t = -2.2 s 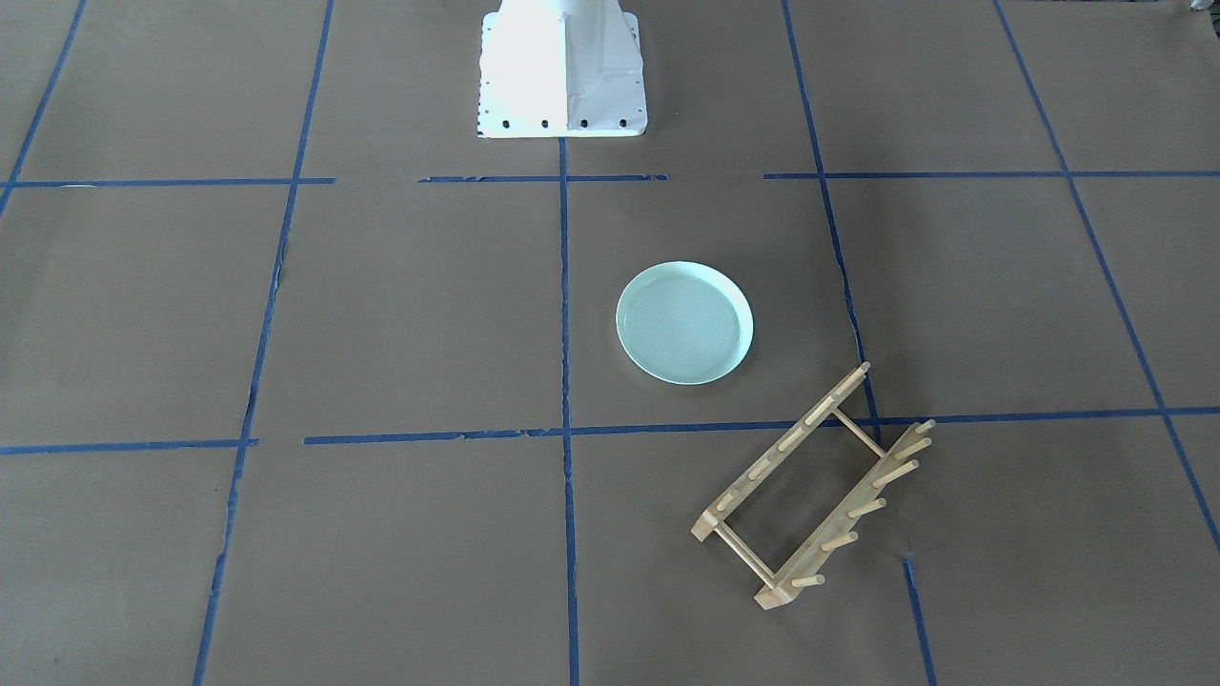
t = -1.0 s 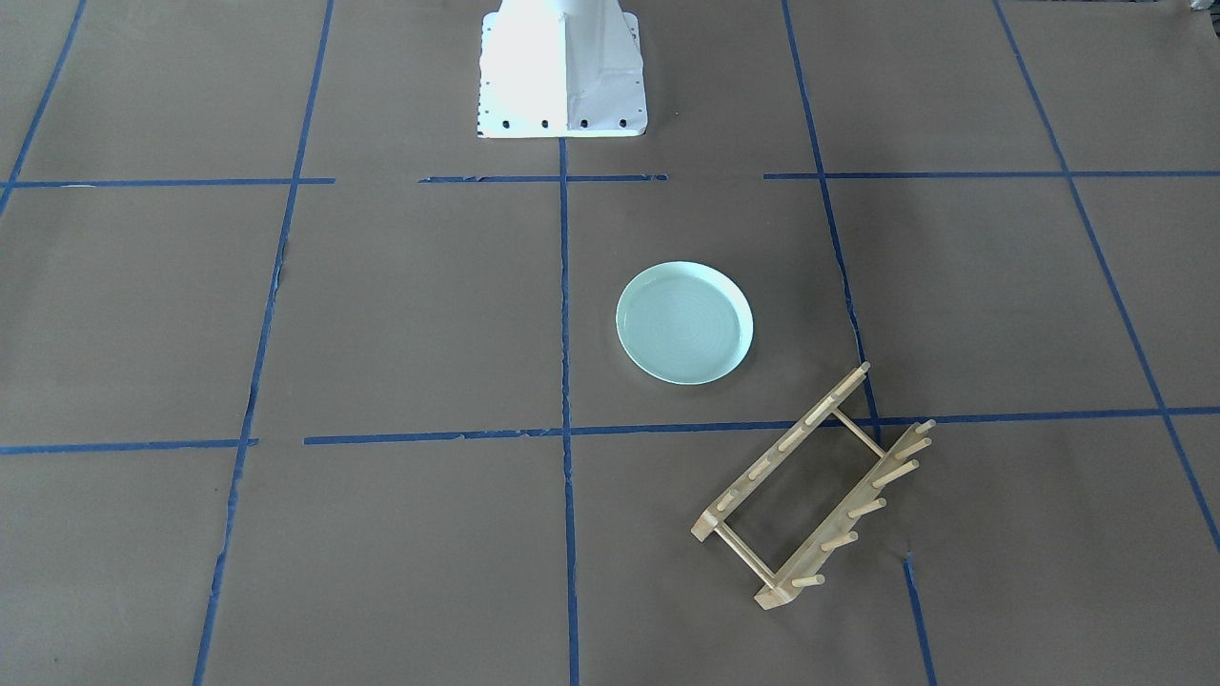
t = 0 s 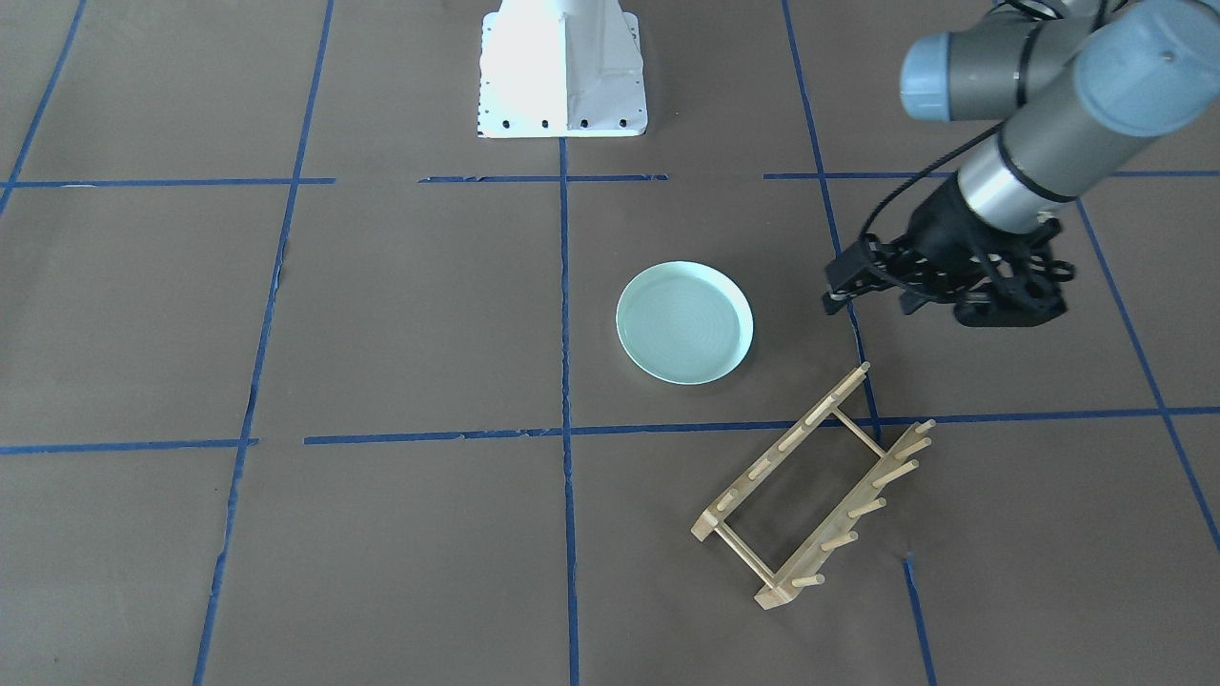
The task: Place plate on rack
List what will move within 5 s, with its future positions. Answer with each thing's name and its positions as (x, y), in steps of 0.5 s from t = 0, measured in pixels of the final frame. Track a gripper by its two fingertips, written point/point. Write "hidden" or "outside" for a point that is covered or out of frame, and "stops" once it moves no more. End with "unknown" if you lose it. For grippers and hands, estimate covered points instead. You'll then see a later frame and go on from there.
pale mint plate: (684, 322) (684, 322) (684, 322) (683, 322) (681, 322) (679, 322) (673, 335) (723, 366) (785, 421) (834, 489) (843, 513)
robot's left gripper: (908, 308)/(838, 306) (726, 286)/(659, 290) (680, 308)/(617, 318) (650, 321)/(590, 330) (635, 320)/(596, 326) (616, 326)/(613, 326) (605, 334)/(603, 334) (652, 343)/(650, 344) (795, 430)/(794, 430) (852, 490)/(852, 490) (816, 475)/(816, 475)

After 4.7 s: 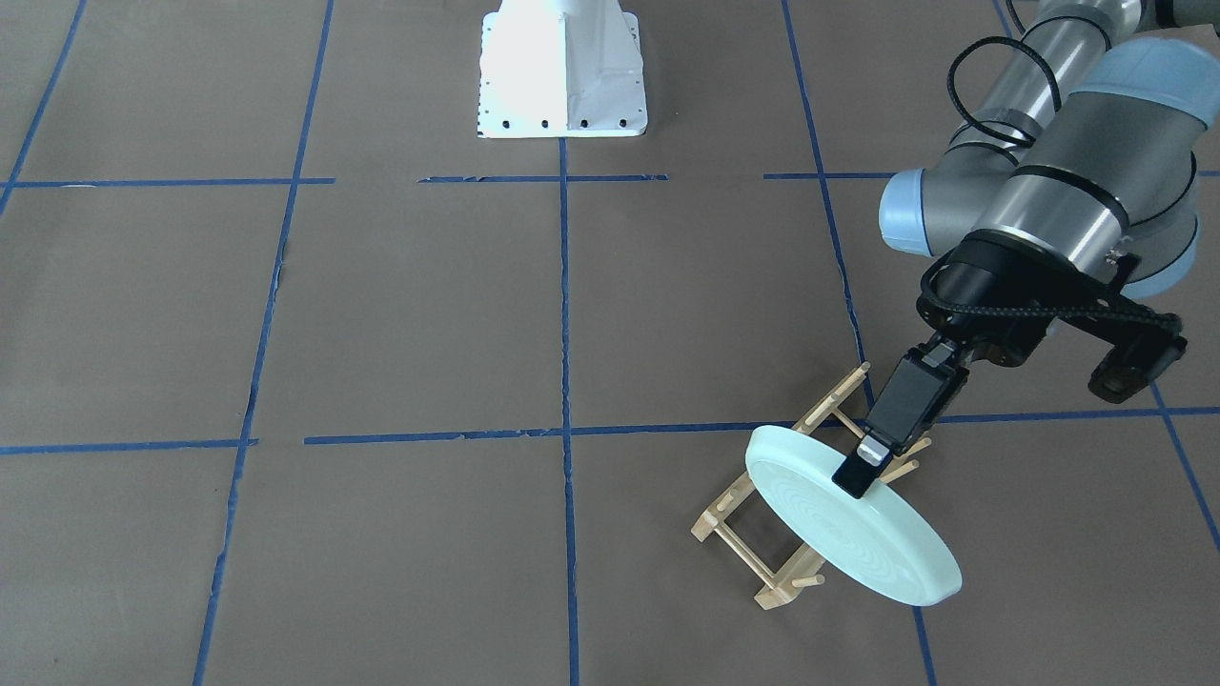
pale mint plate: (852, 514) (837, 512) (822, 509) (809, 507) (804, 509) (799, 512) (796, 516) stops
robot's left gripper: (846, 489)/(845, 489) (807, 472)/(807, 472) (805, 482)/(805, 482) (797, 491)/(796, 491) (789, 495)/(788, 495) (782, 494)/(781, 494) (785, 494)/(776, 494) (838, 502)/(804, 503) (1018, 488)/(958, 495) outside/(1140, 407) outside

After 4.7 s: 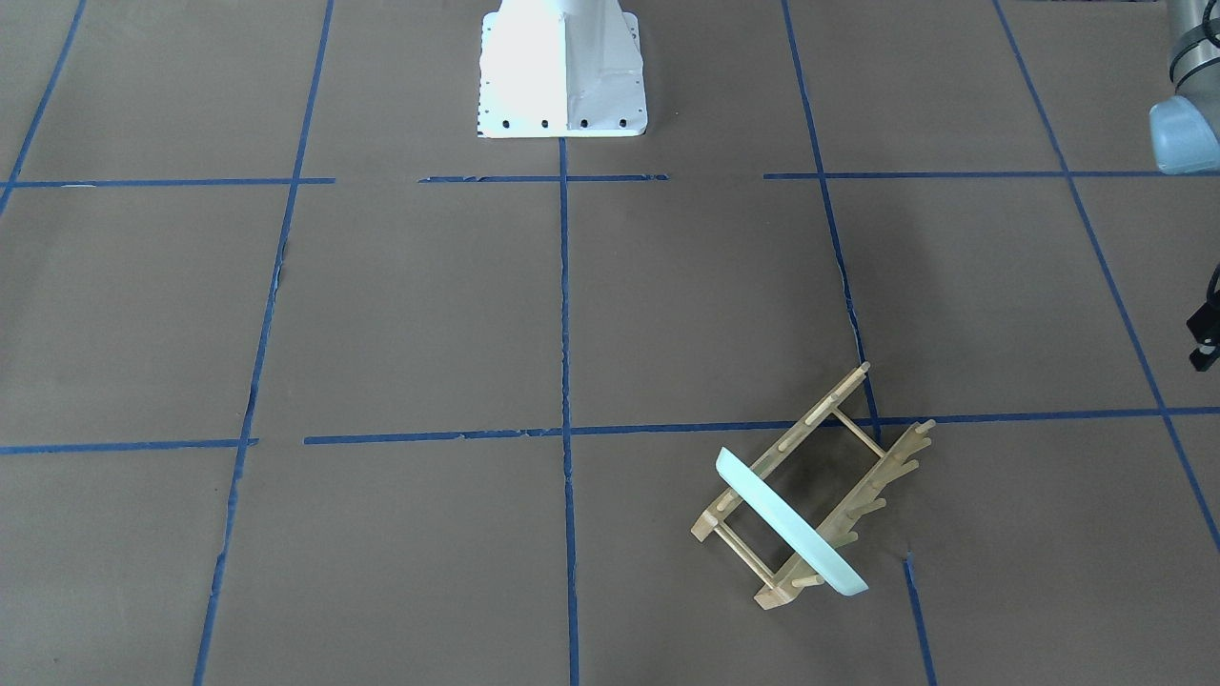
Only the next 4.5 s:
robot's left gripper: outside/(1197, 364) outside outside outside outside outside outside stops

